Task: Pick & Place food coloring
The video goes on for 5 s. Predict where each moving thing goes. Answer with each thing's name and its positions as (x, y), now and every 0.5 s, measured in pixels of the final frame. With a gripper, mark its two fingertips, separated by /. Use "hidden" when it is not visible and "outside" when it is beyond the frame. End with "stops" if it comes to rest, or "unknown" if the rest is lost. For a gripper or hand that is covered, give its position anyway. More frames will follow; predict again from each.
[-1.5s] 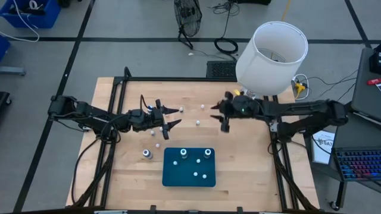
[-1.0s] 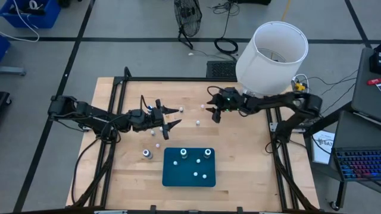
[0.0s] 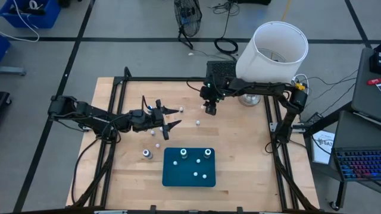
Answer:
white cap: (202, 106) hidden hidden hidden hidden hidden hidden hidden (211, 166) hidden hidden
dark food coloring bottle: (207, 154) (207, 154) (207, 154) (207, 154) (207, 154) (207, 154) (207, 154) hidden hidden hidden (208, 167)
robot's right gripper: (203, 104)/(204, 99) (202, 107)/(203, 101) (202, 109)/(202, 104) (201, 110)/(201, 105) (201, 109)/(201, 105) (201, 108)/(201, 107) (202, 124)/(201, 122) (208, 160)/(207, 159) (205, 155)/(204, 153) (205, 155)/(205, 154) (203, 158)/(203, 156)

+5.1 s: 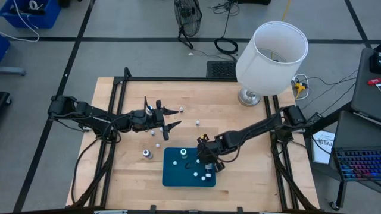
robot's left gripper: (180, 112)/(182, 121) (180, 112)/(182, 121) (179, 112)/(182, 121) (179, 112)/(182, 121) (179, 113)/(182, 121) (185, 115)/(188, 123) (194, 113)/(195, 122) (198, 115)/(198, 124) (198, 115)/(198, 123) (198, 118)/(197, 126) (198, 120)/(198, 127)
robot's right gripper: (203, 158)/(202, 157) (204, 159)/(201, 154) (216, 151)/(214, 144) (242, 135)/(241, 128) (240, 132)/(240, 125) (238, 130)/(238, 123) stops

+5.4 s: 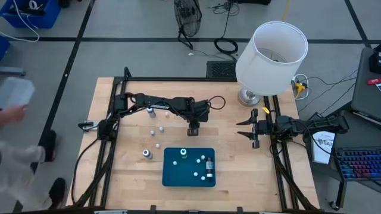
robot's left gripper: (198, 122)/(198, 125) (196, 120)/(196, 122) (189, 140)/(189, 143) (185, 170)/(185, 173) (192, 165)/(192, 168) (192, 165)/(192, 168) (193, 163)/(192, 171) (195, 160)/(194, 170) (187, 116)/(189, 125) (182, 94)/(186, 99) (181, 102)/(185, 106)

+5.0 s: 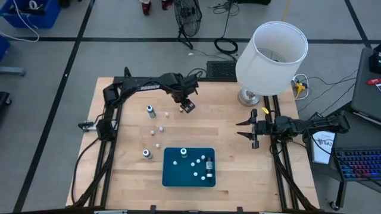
robot's left gripper: (181, 102)/(185, 106) (180, 105)/(183, 110) (174, 104)/(180, 111) (179, 106)/(183, 112) (178, 107)/(182, 113) (178, 107)/(182, 112) (181, 108)/(182, 110) (181, 108)/(182, 109) (177, 116)/(178, 118) (170, 145)/(171, 148) (171, 155)/(172, 157)

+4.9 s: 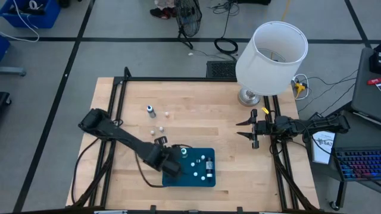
robot's left gripper: (171, 154)/(172, 156) (174, 155)/(174, 157) (174, 156)/(175, 158) (172, 154)/(174, 160) (173, 153)/(174, 159) (174, 141)/(175, 146) (160, 107)/(165, 112) (167, 107)/(173, 113) (166, 112)/(172, 118) (166, 113)/(170, 118) (166, 113)/(168, 115)

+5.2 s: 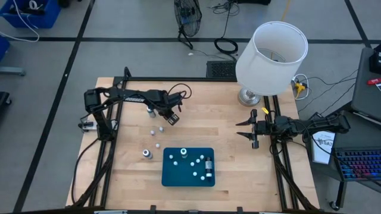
robot's left gripper: (166, 113)/(168, 115) (167, 117)/(168, 118) (164, 154)/(165, 156) (170, 166)/(170, 169) (171, 164)/(171, 166) (171, 159)/(173, 168) (160, 136)/(163, 144) (148, 109)/(155, 114) (144, 99)/(151, 102) (147, 106)/(153, 109) (148, 109)/(154, 112)

